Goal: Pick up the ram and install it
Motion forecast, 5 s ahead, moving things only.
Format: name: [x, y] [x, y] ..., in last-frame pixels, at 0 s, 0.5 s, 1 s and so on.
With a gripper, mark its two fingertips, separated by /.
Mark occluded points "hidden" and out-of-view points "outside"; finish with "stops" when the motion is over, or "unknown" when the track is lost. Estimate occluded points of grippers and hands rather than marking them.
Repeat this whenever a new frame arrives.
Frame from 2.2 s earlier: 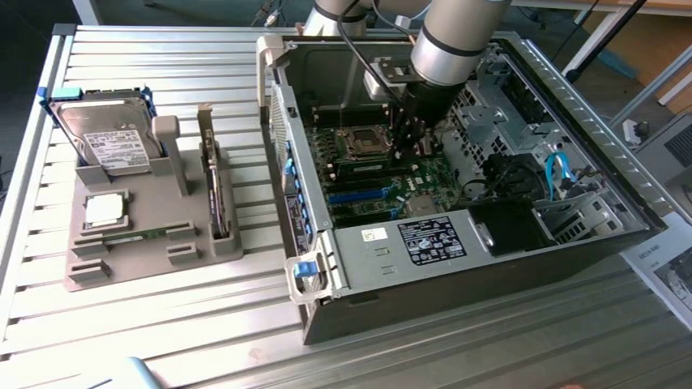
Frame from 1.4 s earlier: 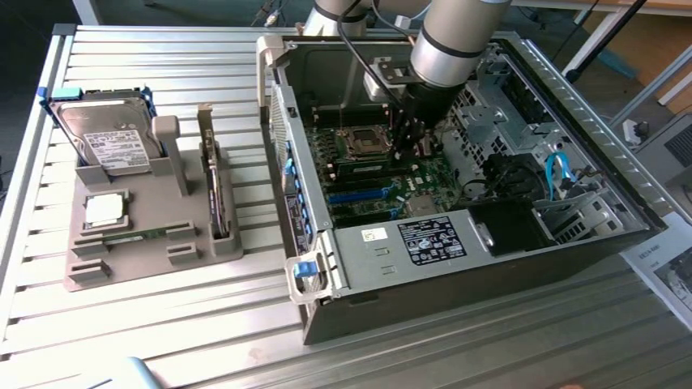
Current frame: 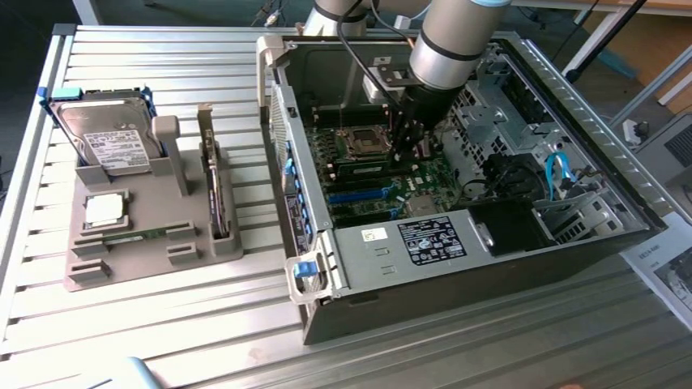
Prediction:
black robot gripper: [394, 165]/[393, 160] [394, 165]/[393, 160] [395, 167]/[392, 158] [397, 169]/[390, 154] [398, 166]/[391, 150] [400, 162]/[393, 146] [403, 158]/[395, 142] [405, 153]/[398, 137] [407, 149]/[400, 133] stops

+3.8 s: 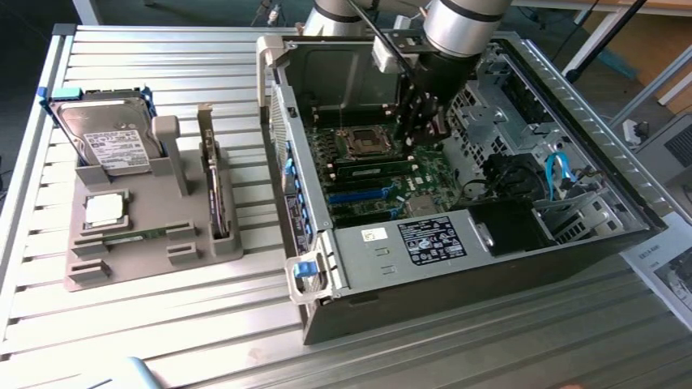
black robot gripper: [407, 150]/[399, 134] [408, 148]/[400, 132] [409, 146]/[402, 130] [410, 143]/[403, 128] [412, 141]/[404, 126] [411, 139]/[405, 127] [410, 137]/[407, 129] [411, 136]/[409, 131] [420, 135]/[418, 130] [428, 134]/[426, 129] [428, 136]/[426, 131]

